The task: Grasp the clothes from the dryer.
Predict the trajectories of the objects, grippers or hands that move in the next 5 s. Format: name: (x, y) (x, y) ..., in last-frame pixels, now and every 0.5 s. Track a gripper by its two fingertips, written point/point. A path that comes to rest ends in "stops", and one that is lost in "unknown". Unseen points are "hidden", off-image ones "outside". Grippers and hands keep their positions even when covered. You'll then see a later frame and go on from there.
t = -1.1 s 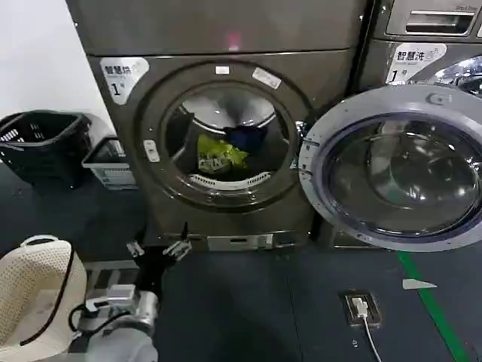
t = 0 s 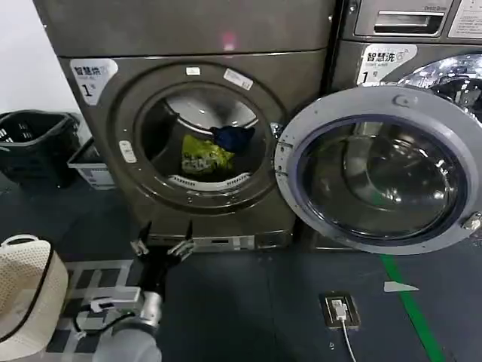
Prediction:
yellow printed garment: (205, 156) (192, 157) (191, 158) (190, 164) (189, 175) (189, 186) (187, 199) (186, 213) (187, 218) stops
black two-finger gripper: (150, 222)/(191, 220) (153, 220)/(194, 220) (154, 216)/(194, 217) (149, 216)/(191, 216) (151, 216)/(192, 216) (152, 216)/(194, 216) (153, 216)/(195, 217) (153, 216)/(195, 217) (160, 202)/(199, 205) (171, 185)/(205, 190) (178, 184)/(208, 191)

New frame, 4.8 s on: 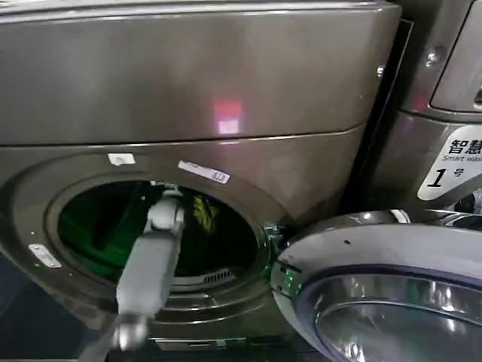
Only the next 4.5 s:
yellow printed garment: (188, 217) (188, 217) (188, 219) (188, 220) (186, 221) (191, 219) (199, 211) (187, 197) (178, 199) (172, 201)
black two-finger gripper: (178, 179)/(209, 186) (178, 191)/(208, 198) (173, 225)/(200, 216) (175, 233)/(200, 223) (182, 230)/(191, 225) (186, 223)/(191, 221) (194, 200)/(199, 199) (186, 182)/(191, 184) (176, 186)/(181, 187) (169, 189)/(174, 189)

